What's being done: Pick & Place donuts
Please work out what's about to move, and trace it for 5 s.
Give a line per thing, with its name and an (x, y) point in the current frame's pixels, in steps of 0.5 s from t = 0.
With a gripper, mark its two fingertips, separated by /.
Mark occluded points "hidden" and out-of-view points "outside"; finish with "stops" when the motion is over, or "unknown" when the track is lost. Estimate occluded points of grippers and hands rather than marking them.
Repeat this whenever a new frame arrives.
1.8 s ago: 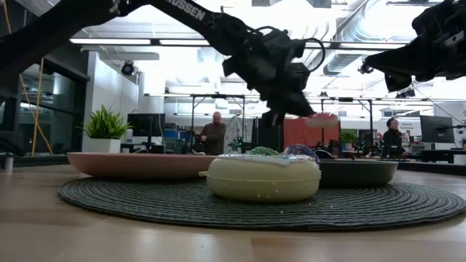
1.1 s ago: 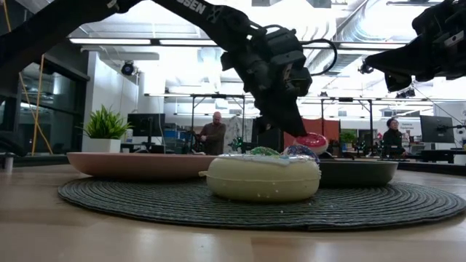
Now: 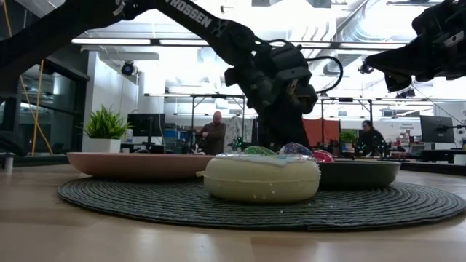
robot's left gripper: (305, 156)/(307, 152) (303, 162)/(311, 152) (310, 133)/(322, 117) (300, 124)/(318, 110) (307, 129)/(320, 111) (306, 141)/(317, 124) (318, 144)/(332, 128) (322, 154)/(337, 138) (340, 135)/(350, 118) (324, 61)/(327, 53) (246, 43)/(246, 42)

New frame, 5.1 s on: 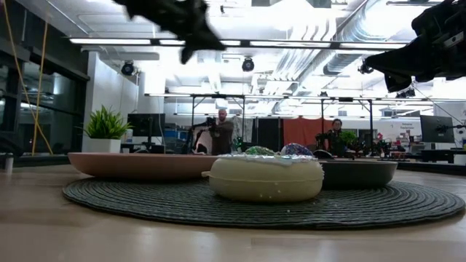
robot's left gripper: (227, 49)/(227, 48) (175, 56)/(175, 56) (157, 60)/(157, 60) (148, 43)/(148, 43) (129, 47)/(129, 47) (120, 65)/(120, 65) stops
robot's right gripper: (366, 62)/(366, 62) (366, 62)/(366, 62) (366, 62)/(366, 62) (366, 62)/(366, 62) (366, 62)/(366, 62) (366, 62)/(366, 62) (366, 62)/(366, 62) (366, 62)/(366, 62) (366, 62)/(366, 62) (364, 60)/(364, 60) (339, 86)/(339, 86)

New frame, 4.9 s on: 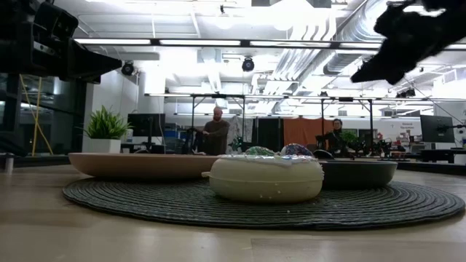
small orange-red donut: hidden hidden hidden hidden hidden hidden hidden hidden hidden (332, 151) (333, 122)
robot's right gripper: (348, 82)/(348, 82) (318, 122)/(318, 122) (327, 154)/(327, 151) (319, 167)/(323, 159) (333, 169)/(335, 158) (339, 168)/(340, 158) (340, 172)/(341, 162) (340, 170)/(340, 164) (339, 169)/(339, 165) (333, 151)/(334, 148) (335, 121)/(335, 119)

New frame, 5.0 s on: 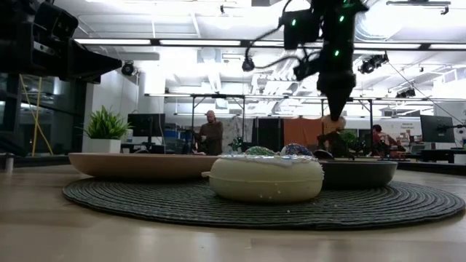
small orange-red donut: (333, 122) (333, 127) (332, 133) (331, 140) (327, 153) (324, 163) stops
robot's right gripper: (335, 121)/(335, 119) (346, 112)/(344, 111) (347, 107)/(342, 106) (338, 144)/(332, 141) (337, 163)/(332, 159) (341, 166)/(328, 159) (344, 149)/(325, 143) (385, 82)/(361, 111) (335, 56)/(362, 103) (355, 30)/(379, 90) (324, 68)/(359, 131)

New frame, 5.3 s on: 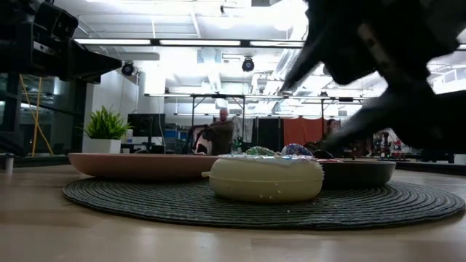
large white-frosted donut: (266, 178) (266, 178) (264, 178) (262, 178) (260, 175) (214, 103) (148, 9) (177, 22) (154, 92) (141, 130) (151, 144)
robot's right gripper: (285, 98)/(324, 149) (292, 123)/(337, 162) (267, 162)/(314, 199) (275, 169)/(314, 199) (279, 172)/(299, 188) (239, 108)/(256, 131) (175, 3)/(190, 28) (194, 24)/(205, 38) (169, 89)/(179, 98) (156, 122)/(166, 129) (164, 140)/(175, 145)

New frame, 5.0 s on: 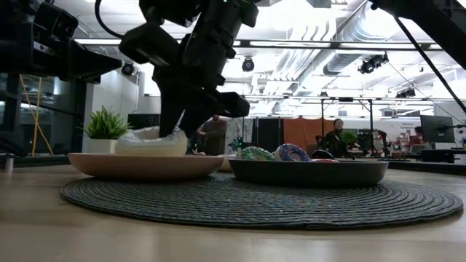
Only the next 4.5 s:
large white-frosted donut: (151, 144) (154, 145) (153, 144) (154, 151) (155, 157) stops
robot's right gripper: (164, 140)/(175, 145) (167, 141)/(177, 145) (166, 140)/(177, 145) (160, 136)/(183, 147) (154, 130)/(183, 146) (150, 101)/(178, 120) (146, 74)/(167, 88) (176, 69)/(191, 79) (214, 81)/(224, 85) (222, 100)/(232, 106)

